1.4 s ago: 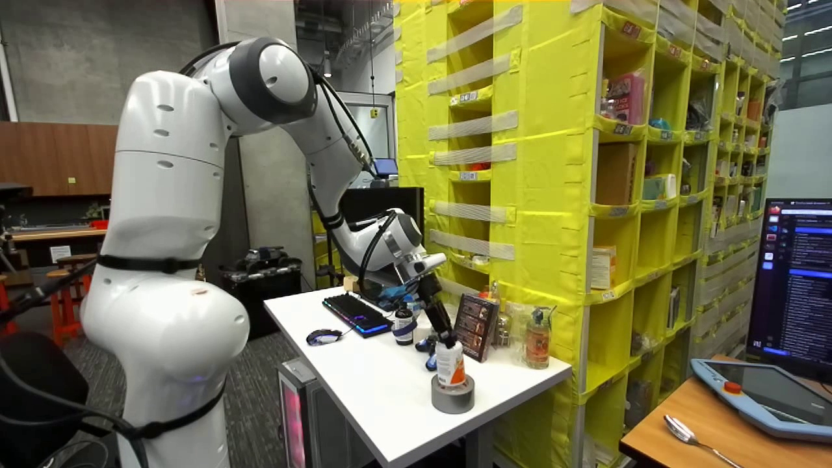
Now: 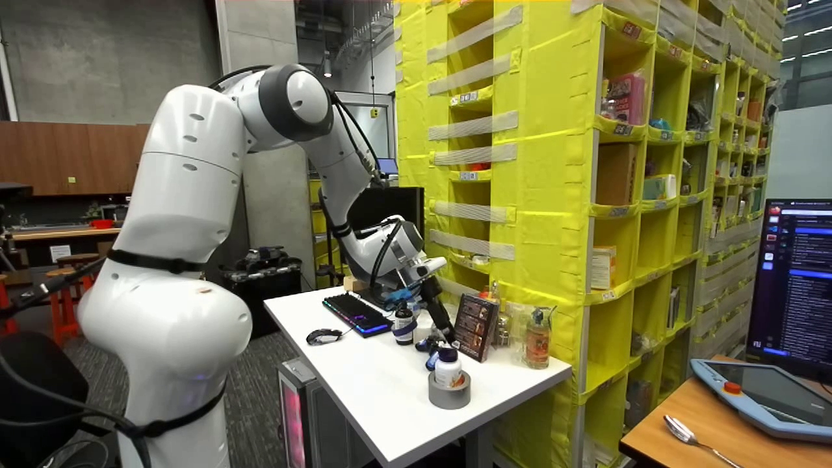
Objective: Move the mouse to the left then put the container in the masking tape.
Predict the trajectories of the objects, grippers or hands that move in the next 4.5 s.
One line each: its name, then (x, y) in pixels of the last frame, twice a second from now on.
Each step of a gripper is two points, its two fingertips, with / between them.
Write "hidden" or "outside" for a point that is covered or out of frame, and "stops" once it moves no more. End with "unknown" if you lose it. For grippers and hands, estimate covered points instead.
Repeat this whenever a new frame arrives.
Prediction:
gripper: (453, 342)/(453, 335) (453, 320)/(451, 312) (436, 316)/(428, 309) (426, 321)/(413, 317) (423, 333)/(408, 330) (425, 336)/(410, 332) (425, 336)/(410, 332) (423, 336)/(408, 333) (422, 329)/(405, 329) (421, 328)/(405, 328)

